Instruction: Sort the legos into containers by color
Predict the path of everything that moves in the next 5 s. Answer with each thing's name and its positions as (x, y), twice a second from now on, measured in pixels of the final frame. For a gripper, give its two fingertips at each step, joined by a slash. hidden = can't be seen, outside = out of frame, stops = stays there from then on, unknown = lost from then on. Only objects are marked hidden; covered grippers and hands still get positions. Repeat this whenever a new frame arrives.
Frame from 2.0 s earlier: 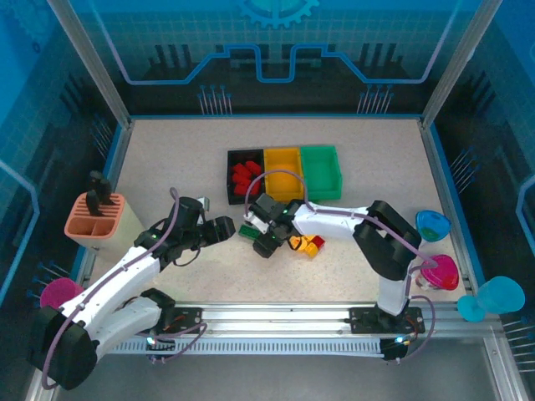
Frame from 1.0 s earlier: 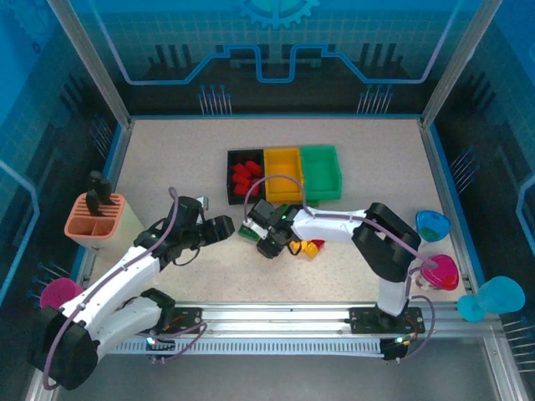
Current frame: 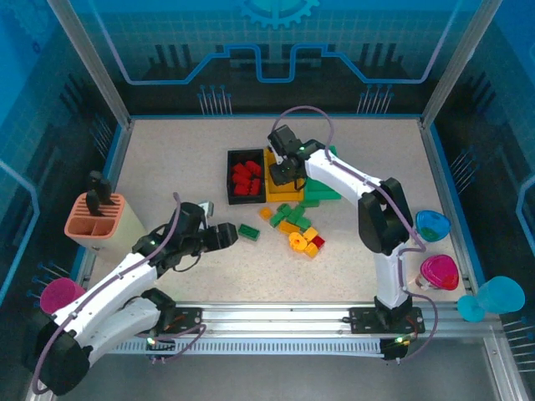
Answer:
dark green rectangular lego brick: (248, 232) hidden (248, 232) (248, 232) hidden hidden hidden hidden (321, 185) (321, 185) hidden
robot's left gripper: (217, 237)/(235, 233) (226, 238)/(249, 237) (239, 226)/(262, 229) (237, 229)/(261, 235) (244, 230)/(259, 235) (267, 196)/(283, 201) (302, 172)/(318, 175) (312, 162)/(332, 166) (302, 163)/(327, 168) (261, 187)/(285, 190) (216, 221)/(239, 216)
robot's right gripper: (278, 178)/(288, 174) (283, 184)/(305, 176) (300, 203)/(325, 194) (305, 209)/(331, 201) (310, 210)/(335, 204) (325, 208)/(352, 205) (343, 216)/(371, 218) (340, 224)/(367, 225) (334, 227)/(360, 227) (295, 230)/(317, 221) (270, 225)/(286, 211)

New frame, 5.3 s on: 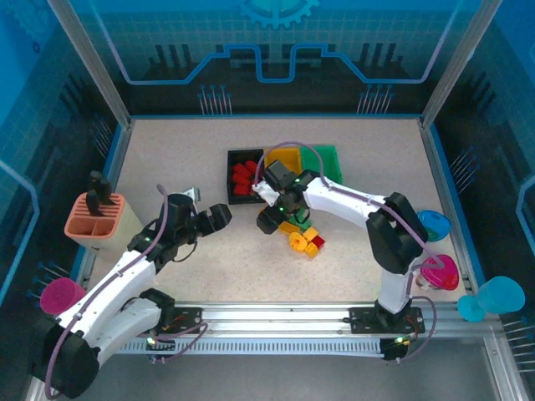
green lego brick: hidden hidden hidden hidden (278, 221) (278, 221) hidden hidden hidden hidden (313, 184)
robot's right gripper: (265, 227)/(281, 212) (269, 229)/(285, 214) (268, 228)/(283, 214) (268, 226)/(284, 211) (264, 224)/(280, 208) (265, 224)/(281, 209) (265, 229)/(280, 214) (268, 233)/(281, 219) (269, 226)/(280, 215) (292, 188)/(305, 182) (306, 175)/(328, 172)

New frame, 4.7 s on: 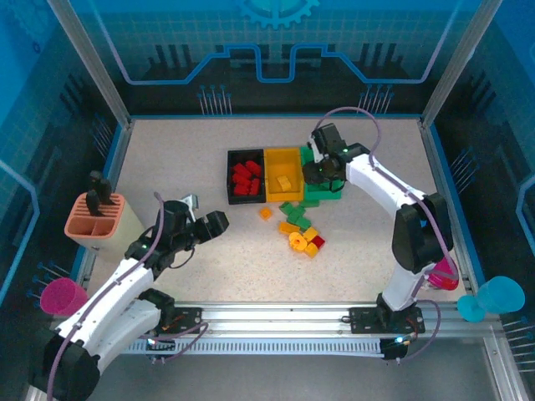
small yellow square lego brick: (266, 213) (266, 213) (266, 213) hidden hidden hidden hidden hidden hidden (280, 176) (280, 176)
robot's left gripper: (207, 228)/(226, 219) (211, 231)/(229, 224) (238, 230)/(261, 231) (253, 218)/(275, 220) (257, 213)/(276, 215) (259, 215)/(271, 217) (263, 213)/(272, 215) (277, 182)/(288, 185) (271, 170)/(295, 175) (251, 182)/(276, 187) (243, 193)/(267, 197)
robot's right gripper: (309, 177)/(322, 174) (306, 173)/(328, 170) (306, 180)/(330, 175) (313, 194)/(337, 189) (315, 199)/(338, 194) (316, 203)/(340, 198) (319, 205)/(342, 200) (320, 210)/(343, 206) (309, 232)/(331, 224) (300, 255)/(317, 244) (293, 251)/(310, 239)

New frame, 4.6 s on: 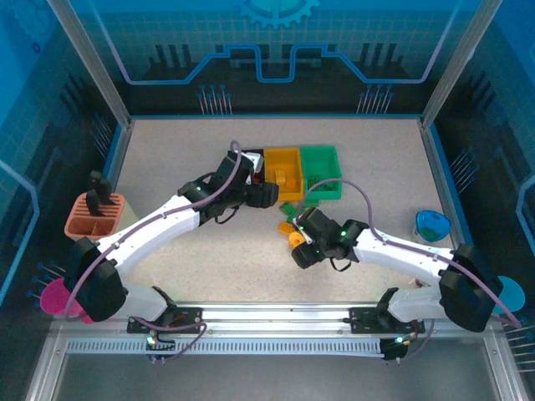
round yellow lego piece: (298, 241) hidden hidden hidden hidden hidden hidden hidden (278, 178) stops
robot's left gripper: (249, 186)/(273, 191) (242, 193)/(266, 197) (235, 198)/(259, 201) (230, 197)/(254, 199) (230, 198)/(254, 200) (228, 201)/(251, 203) (226, 217)/(248, 220) (230, 222)/(253, 226) (252, 229)/(276, 237) (272, 226)/(295, 235) (275, 227)/(297, 236)
robot's right gripper: (300, 256)/(317, 244) (290, 248)/(307, 236) (285, 246)/(301, 234) (284, 252)/(298, 241) (287, 250)/(296, 243) (274, 218)/(284, 211) (274, 178)/(285, 173) (269, 178)/(288, 171) (285, 188)/(307, 181) (307, 203)/(332, 198) (318, 209)/(343, 207)

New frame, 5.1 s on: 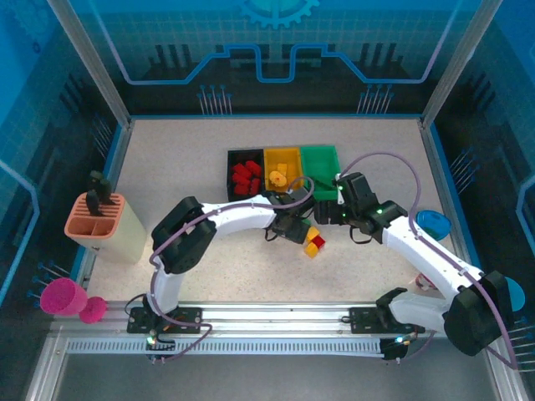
robot's left gripper: (275, 227)/(297, 236) (276, 229)/(294, 236) (277, 224)/(293, 231) (274, 183)/(292, 187) (279, 161)/(304, 165) (268, 166)/(295, 171) (255, 188)/(280, 193) (245, 203)/(270, 209) (238, 212)/(263, 217) (236, 213)/(260, 218) (232, 220)/(256, 224)
robot's right gripper: (319, 210)/(344, 208) (321, 211)/(346, 210) (320, 212)/(344, 210) (322, 218)/(346, 217) (323, 223)/(347, 222) (321, 232)/(344, 229) (307, 235)/(327, 229) (304, 234)/(321, 227) (303, 237)/(318, 231) (305, 231)/(315, 226) (292, 197)/(302, 193)

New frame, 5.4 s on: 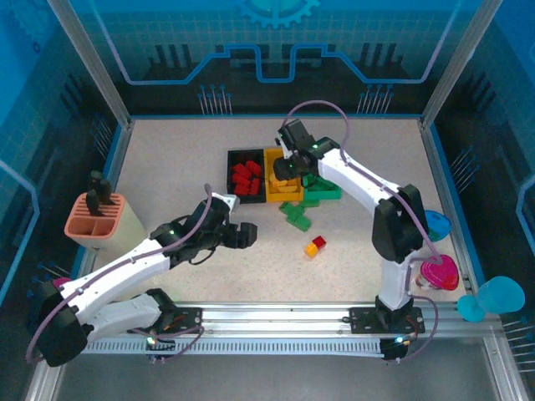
yellow square lego brick: (311, 250) (311, 250) (311, 250) (311, 250) hidden hidden hidden hidden hidden (289, 178) (289, 178)
robot's left gripper: (229, 227)/(253, 231) (232, 229)/(256, 234) (267, 240)/(289, 251) (293, 244)/(313, 258) (299, 247)/(317, 261) (304, 246)/(318, 257) (304, 246)/(312, 253) (290, 215)/(300, 220) (284, 175)/(295, 177) (279, 165)/(290, 166) (266, 173)/(282, 174)
robot's right gripper: (280, 173)/(291, 170) (278, 163)/(298, 158) (299, 184)/(319, 180) (324, 193)/(346, 192) (331, 196)/(351, 197) (335, 195)/(355, 197) (337, 197)/(357, 198) (337, 205)/(356, 207) (331, 222)/(350, 225) (329, 229)/(347, 232) (316, 238)/(336, 237)

